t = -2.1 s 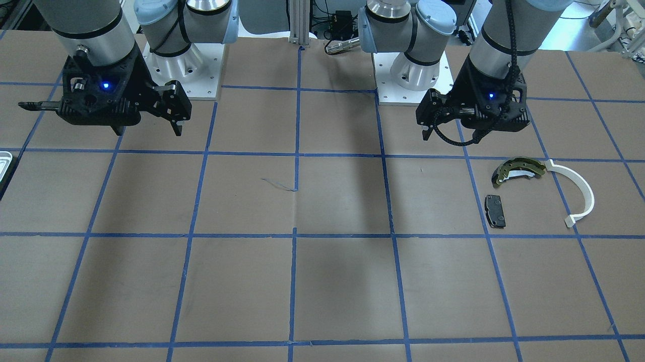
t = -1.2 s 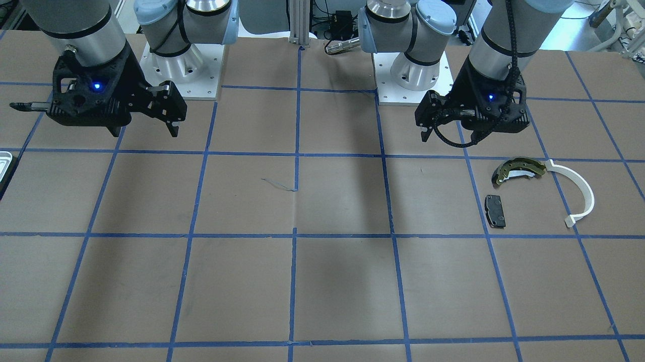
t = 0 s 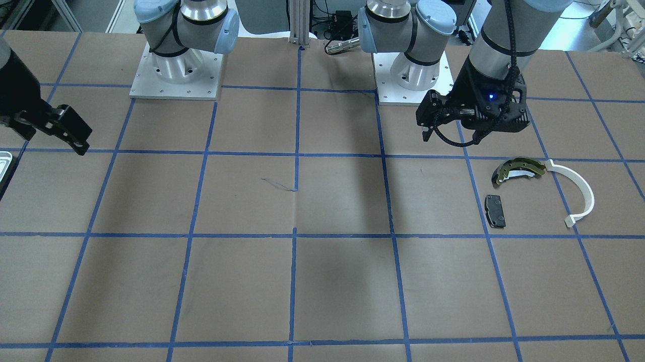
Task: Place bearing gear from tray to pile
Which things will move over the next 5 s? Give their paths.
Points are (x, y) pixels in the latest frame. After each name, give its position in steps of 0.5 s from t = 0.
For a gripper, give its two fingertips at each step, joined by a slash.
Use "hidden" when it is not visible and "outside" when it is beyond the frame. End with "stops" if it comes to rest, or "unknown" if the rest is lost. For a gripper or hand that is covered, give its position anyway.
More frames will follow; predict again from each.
robot's left gripper: (471, 142)/(426, 140) (472, 144)/(427, 141) (475, 149)/(429, 145) (478, 149)/(432, 146) (478, 151)/(432, 148) (478, 152)/(432, 149) (480, 154)/(435, 151) (483, 157)/(437, 151) (486, 158)/(440, 153) (492, 159)/(446, 155) (493, 159)/(447, 155)
robot's right gripper: (82, 150)/(32, 136) (16, 154)/outside outside outside outside outside outside outside outside outside (22, 190)/(11, 190)

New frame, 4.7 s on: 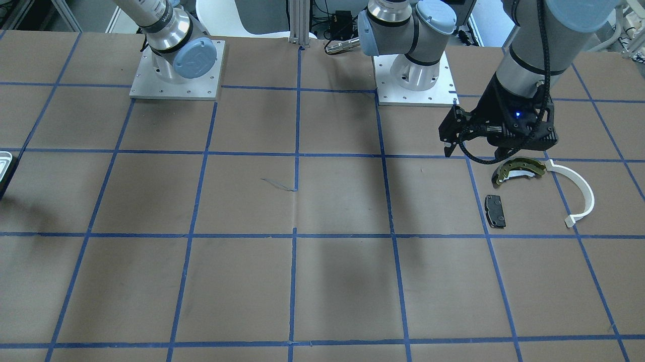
robot's left gripper: (493, 159)/(447, 155) (493, 159)/(447, 155) (495, 159)/(449, 155) (497, 159)/(451, 155) (495, 163)/(450, 159) (492, 165)/(447, 162) (433, 175)/(390, 170) (373, 190)/(334, 182) (345, 198)/(310, 189) (336, 201)/(308, 193) (329, 200)/(311, 194)
robot's right gripper: outside (73, 199)/(62, 199) (229, 196)/(219, 195) (316, 182)/(307, 181) (330, 191)/(313, 190) (280, 210)/(242, 207) (153, 205)/(110, 202) (41, 188)/outside outside outside outside

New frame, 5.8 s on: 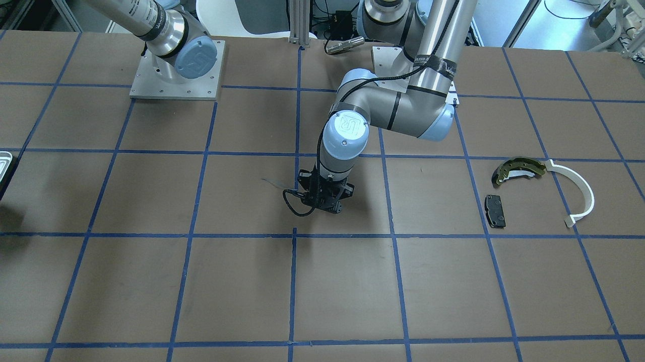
robot's left gripper: (325, 198)/(315, 195) (329, 200)/(320, 198) (407, 212)/(396, 211) (513, 210)/(503, 209) (542, 200)/(534, 200) (538, 205)/(529, 205) (529, 209)/(521, 208) (532, 208)/(517, 207) (540, 208)/(506, 203) (493, 219)/(453, 210) (395, 209)/(357, 201)
robot's right gripper: outside outside outside (83, 221)/(72, 222) (221, 214)/(211, 213) (322, 192)/(313, 191) (354, 194)/(342, 193) (319, 217)/(281, 214) (229, 182)/(185, 177) (190, 137)/(139, 132) (185, 142)/(132, 137)

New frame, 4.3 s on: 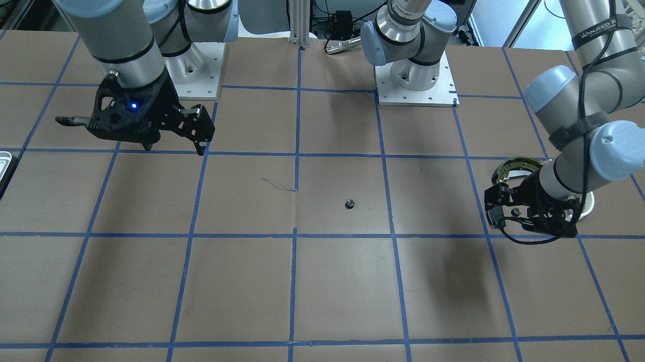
robot's left gripper: (524, 213)/(486, 206) (436, 217)/(397, 209) (370, 199)/(334, 193) (365, 201)/(331, 195) (366, 203)/(336, 199) (364, 205)/(338, 201) (361, 205)/(341, 202) (356, 205)/(345, 203) (379, 214)/(370, 213) (465, 221)/(456, 221) (542, 216)/(533, 215)
robot's right gripper: (201, 152)/(153, 147) (186, 139)/(133, 135) (184, 141)/(130, 139) (186, 139)/(133, 142) (178, 134)/(122, 137) (159, 135)/(102, 135) (160, 132)/(104, 133) (160, 127)/(104, 127) stops

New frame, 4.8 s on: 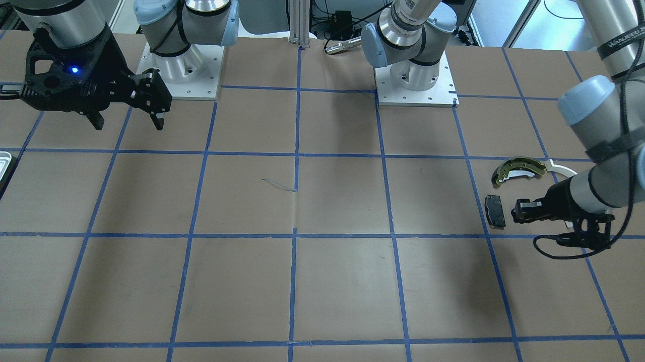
robot's left gripper: (523, 219)/(514, 218) (554, 218)/(546, 217) (541, 217)/(533, 216) (535, 212)/(527, 211) (530, 208)/(523, 207) (531, 208)/(521, 207) (558, 212)/(527, 209) (590, 212)/(552, 210) (536, 211)/(491, 207) (481, 183)/(436, 177) (462, 150)/(418, 144)

